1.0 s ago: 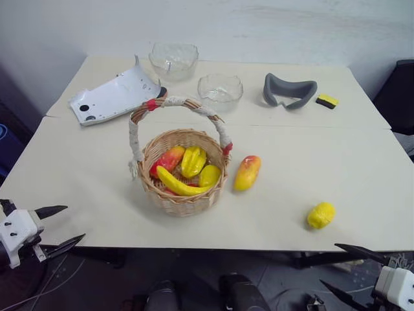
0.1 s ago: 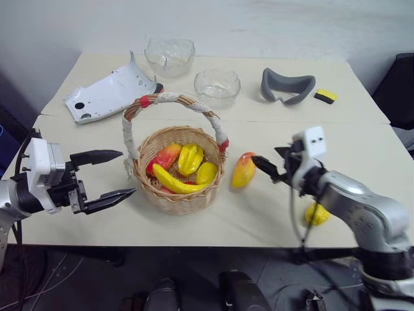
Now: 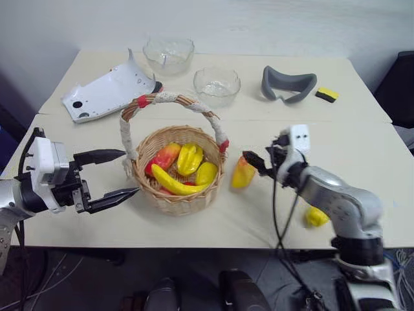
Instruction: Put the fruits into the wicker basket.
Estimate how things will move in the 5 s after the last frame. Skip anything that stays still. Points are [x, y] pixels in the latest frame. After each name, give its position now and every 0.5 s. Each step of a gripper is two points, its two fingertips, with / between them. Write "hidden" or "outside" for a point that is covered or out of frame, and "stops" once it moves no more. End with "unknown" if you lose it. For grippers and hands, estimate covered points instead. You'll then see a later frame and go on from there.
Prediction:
red-yellow mango: [245, 172] [228, 169] [212, 166] [186, 149] [184, 159] [182, 168] [180, 173] [184, 173] [178, 172] stops
yellow lemon: [318, 214] [313, 210] [309, 205] [309, 204] [310, 206] [311, 207] [310, 207] [315, 205] [272, 194] [173, 148] [148, 158]
wicker basket: [176, 162] [171, 161] [166, 160] [164, 160] [168, 162] [172, 163] [171, 164] [176, 163] [169, 163] stops
left gripper: [127, 152]/[140, 189] [126, 158]/[139, 193] [125, 164]/[137, 198] [125, 170]/[138, 203] [145, 179]/[153, 217] [164, 189]/[168, 230] [173, 196]/[175, 237] [174, 197]/[177, 238] [164, 196]/[171, 235] [115, 187]/[137, 212] [114, 183]/[135, 209]
right gripper: [265, 148]/[242, 152] [240, 149]/[223, 164] [216, 149]/[204, 175] [199, 142]/[189, 172] [272, 180]/[259, 212] [344, 218]/[330, 251] [347, 209]/[342, 245] [310, 195]/[317, 226] [266, 182]/[268, 208] [178, 139]/[164, 162] [204, 168]/[209, 203]

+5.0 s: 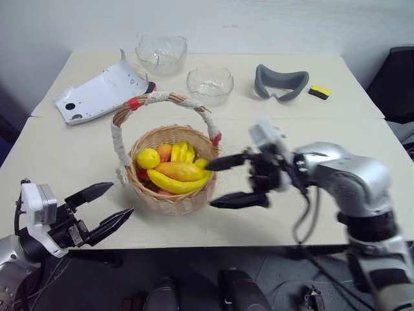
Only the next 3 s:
red-yellow mango: [180, 172] [168, 173] [168, 177] [247, 137] [307, 129] [306, 131] [299, 130]
yellow lemon: [148, 158] [135, 161] [146, 154] [241, 110] [320, 114] [322, 118] [315, 118]
wicker basket: [169, 161] [156, 163] [162, 166] [252, 122] [316, 122] [314, 124] [309, 124]
left gripper: [114, 183]/[135, 209] [118, 185]/[136, 213] [122, 172]/[141, 203] [155, 160]/[166, 192] [168, 150]/[175, 182] [155, 160]/[163, 190] [133, 195]/[146, 221]
right gripper: [204, 168]/[209, 203] [207, 122]/[204, 150] [195, 146]/[194, 154] [290, 115]/[287, 122] [344, 126]/[339, 130] [368, 159]/[338, 162] [289, 187]/[279, 218]

